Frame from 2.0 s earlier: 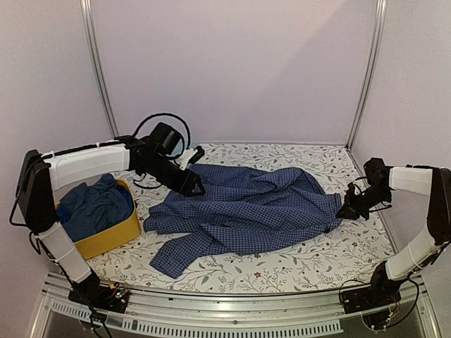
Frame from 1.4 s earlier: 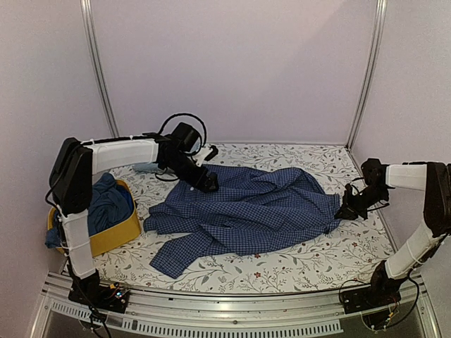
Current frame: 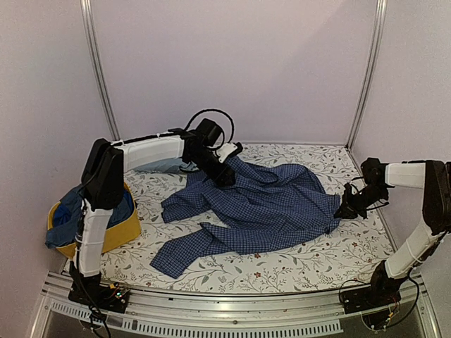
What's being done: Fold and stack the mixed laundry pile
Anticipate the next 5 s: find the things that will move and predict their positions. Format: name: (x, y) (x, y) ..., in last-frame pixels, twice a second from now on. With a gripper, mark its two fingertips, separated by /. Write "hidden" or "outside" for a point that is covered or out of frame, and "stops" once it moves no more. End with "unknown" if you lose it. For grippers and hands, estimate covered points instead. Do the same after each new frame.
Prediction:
blue checked shirt: (252, 211) (252, 211) (252, 211) (253, 206) (254, 203) (254, 205) (249, 210) (244, 218) (241, 222) (241, 222) (246, 220)
robot's left gripper: (222, 173)/(234, 183) (219, 151)/(235, 160) (224, 166)/(233, 168) (228, 120)/(228, 120) (219, 117)/(235, 113) (193, 145)/(213, 142) (205, 211)/(210, 211) (176, 210)/(191, 210) (171, 183)/(188, 180) (169, 181)/(186, 179) (168, 193)/(185, 192)
robot's right gripper: (335, 216)/(336, 217) (335, 214)/(336, 214) (335, 214)/(336, 214) (335, 219)/(335, 219) (327, 205)/(338, 214) (314, 157)/(325, 164) (297, 204)/(307, 209) (304, 200)/(315, 207) (292, 162)/(301, 165) (277, 175)/(288, 174) (299, 176)/(302, 176)

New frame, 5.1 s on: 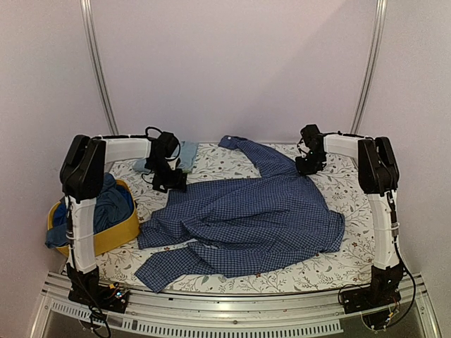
blue checked shirt: (247, 220) (250, 218) (254, 211) (253, 205) (253, 205) (258, 201) (264, 196) (265, 195) (265, 195) (265, 197) (265, 200)
robot's left gripper: (167, 192)/(185, 192) (175, 190)/(184, 190) (196, 155)/(196, 155) (192, 137)/(210, 137) (175, 161)/(195, 161) (179, 179)/(198, 180) (173, 190)/(192, 190) (170, 193)/(189, 190) (173, 197)/(190, 194) (208, 192)/(220, 194) (204, 201)/(212, 201)
robot's right gripper: (302, 176)/(305, 176) (306, 176)/(309, 176) (322, 177)/(326, 177) (321, 165)/(334, 165) (306, 181)/(320, 183) (311, 195)/(324, 198) (312, 161)/(324, 165) (253, 209)/(264, 202) (254, 220)/(266, 213) (270, 229)/(282, 225) (295, 255)/(307, 252)

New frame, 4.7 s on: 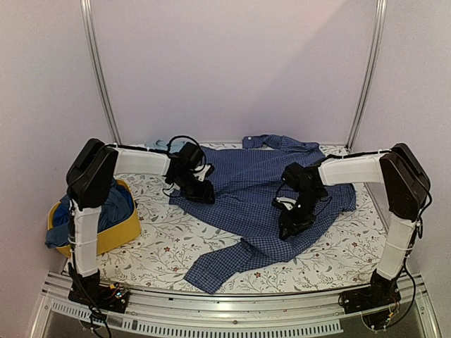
blue checked shirt: (265, 199) (265, 202) (265, 202) (265, 203) (265, 206) (265, 207) (265, 209) stops
robot's left gripper: (204, 201)/(213, 202) (204, 201)/(213, 201) (193, 189)/(210, 190) (182, 192)/(201, 193) (166, 221)/(178, 222) (171, 210)/(185, 210) (168, 237)/(182, 238) (176, 168)/(192, 167) (203, 172)/(214, 172) (212, 165)/(223, 165) (194, 141)/(210, 138)
robot's right gripper: (281, 241)/(293, 237) (308, 261)/(320, 260) (306, 242)/(323, 244) (304, 259)/(317, 260) (311, 253)/(325, 257) (294, 235)/(308, 238) (308, 262)/(322, 267) (314, 217)/(328, 225) (320, 206)/(333, 211) (316, 204)/(329, 210) (316, 209)/(327, 215)

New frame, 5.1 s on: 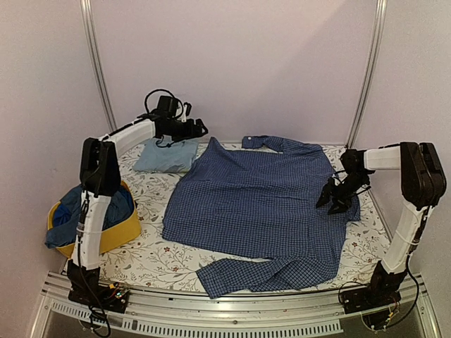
blue checked shirt: (264, 211) (274, 207) (277, 206) (277, 206) (277, 206) (277, 206) (277, 206) (275, 208) (272, 210) stops
robot's left gripper: (191, 137)/(208, 133) (182, 169)/(204, 170) (184, 217)/(207, 217) (172, 239)/(196, 231) (175, 247)/(195, 239) (178, 248)/(198, 239) (190, 250)/(203, 246) (191, 240)/(191, 240) (179, 254)/(193, 249) (187, 262)/(196, 258) (189, 260)/(189, 260)
robot's right gripper: (318, 207)/(330, 213) (327, 190)/(338, 197) (340, 200)/(354, 210) (351, 237)/(366, 247) (353, 244)/(360, 249) (353, 245)/(353, 245) (352, 239)/(353, 239) (354, 232)/(354, 233) stops

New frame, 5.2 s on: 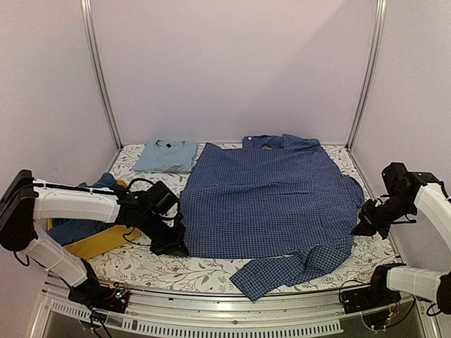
blue checked shirt: (272, 210) (271, 210) (271, 210) (271, 208) (273, 200) (275, 194) stops
robot's left gripper: (188, 255)/(188, 255) (179, 250)/(189, 246) (190, 255)/(190, 255) (183, 236)/(183, 236) (195, 200)/(195, 200) (202, 191)/(202, 191) (193, 191)/(206, 183) (185, 212)/(195, 208) (190, 217)/(200, 215) (187, 217)/(198, 216) (193, 218)/(193, 218)
robot's right gripper: (352, 233)/(353, 233) (352, 226)/(352, 226) (353, 229)/(353, 229) (358, 217)/(358, 218) (354, 201)/(355, 202) (347, 186)/(348, 186) (347, 166)/(354, 181) (354, 184)/(364, 196) (350, 205)/(361, 215) (348, 208)/(357, 216) (354, 212)/(355, 212)

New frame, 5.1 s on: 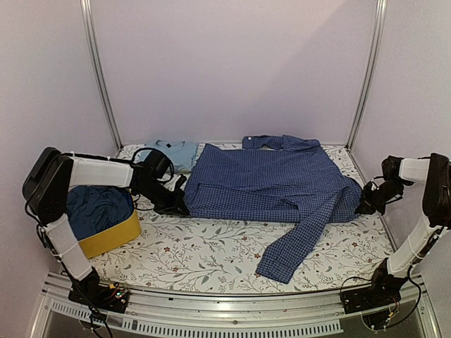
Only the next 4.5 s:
blue checked shirt: (276, 191) (269, 200) (269, 200) (269, 200) (269, 200) (266, 199) stops
robot's left gripper: (188, 214)/(188, 214) (171, 234)/(180, 232) (186, 195)/(198, 194) (192, 196)/(202, 197) (198, 201)/(201, 202) (186, 195)/(186, 195) (182, 179)/(196, 181) (181, 209)/(195, 211) (177, 206)/(190, 208) (175, 204)/(189, 207)
robot's right gripper: (357, 212)/(358, 213) (354, 216)/(361, 222) (348, 191)/(357, 202) (336, 197)/(345, 213) (335, 197)/(343, 212) (337, 203)/(346, 218) (327, 190)/(336, 200) (271, 242)/(279, 233) (266, 281)/(273, 265) (270, 277)/(274, 269)

